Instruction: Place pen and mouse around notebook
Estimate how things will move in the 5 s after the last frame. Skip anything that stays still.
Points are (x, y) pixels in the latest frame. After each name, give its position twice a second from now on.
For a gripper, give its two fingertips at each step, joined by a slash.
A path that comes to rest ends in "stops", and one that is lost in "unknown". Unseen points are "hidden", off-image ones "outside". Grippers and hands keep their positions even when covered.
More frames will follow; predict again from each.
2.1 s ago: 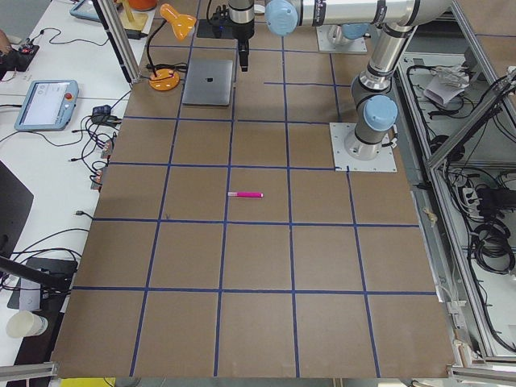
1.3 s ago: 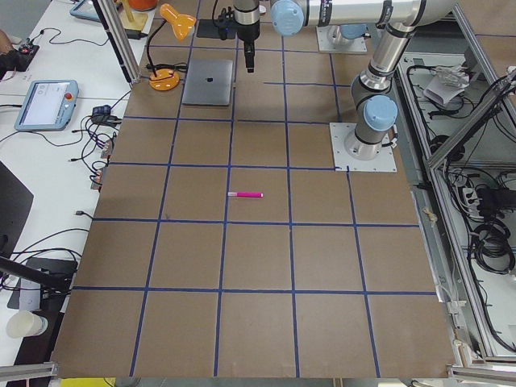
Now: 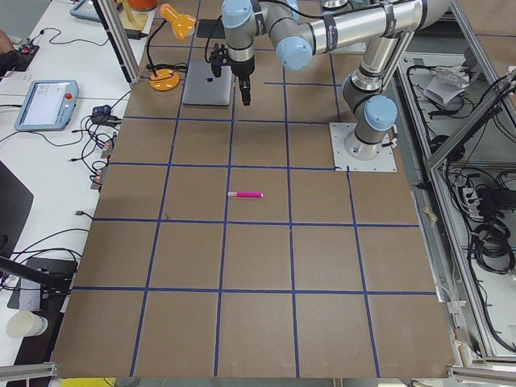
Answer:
pink pen: (245, 194) (245, 194) (245, 194) (245, 194) (245, 194) (245, 194) (245, 194) (245, 194) (245, 195) (237, 184) (232, 157)
white computer mouse: hidden hidden hidden (252, 6) (239, 1) (227, 13) (218, 27) stops
robot's left gripper: (247, 105)/(245, 86) (240, 134)/(240, 115) (240, 164)/(242, 144) (240, 190)/(242, 170) (238, 200)/(240, 180) (239, 201)/(241, 185) (239, 200)/(241, 188) (240, 199)/(241, 190) (240, 197)/(240, 194) (232, 192)/(232, 189) (228, 161)/(226, 158)
robot's right gripper: (253, 10)/(254, 1) (254, 14)/(255, 4) (255, 15)/(255, 6) (254, 13)/(254, 7) (239, 7)/(239, 0) (219, 25)/(220, 18) (218, 32)/(219, 25) (215, 24)/(217, 14) (227, 3)/outside outside outside

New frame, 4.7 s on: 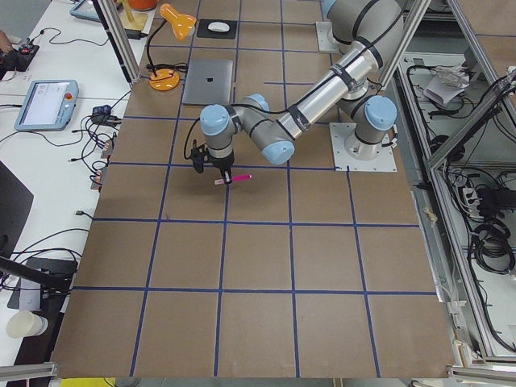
pink pen: (233, 179) (231, 146) (232, 115) (238, 90) (243, 83) (246, 82) stops
robot's left gripper: (229, 184)/(228, 180) (227, 149)/(225, 146) (229, 115)/(226, 113) (238, 94)/(235, 93) (245, 88)/(242, 87) (246, 85)/(243, 85) (248, 85)/(245, 85) (249, 85)/(246, 85) (251, 85)/(243, 84) (248, 83)/(233, 75) (236, 83)/(227, 69)

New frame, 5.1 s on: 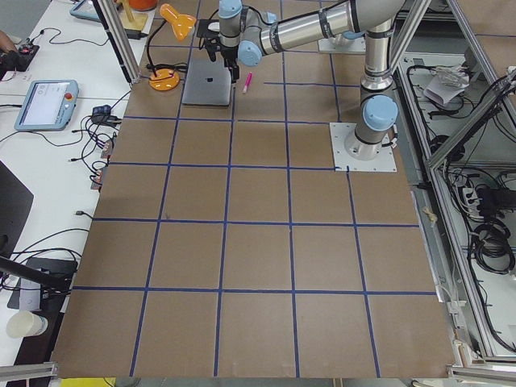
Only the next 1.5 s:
robot's left gripper: (234, 83)/(227, 69) (232, 90)/(231, 74) (241, 90)/(242, 73) (252, 83)/(252, 66)

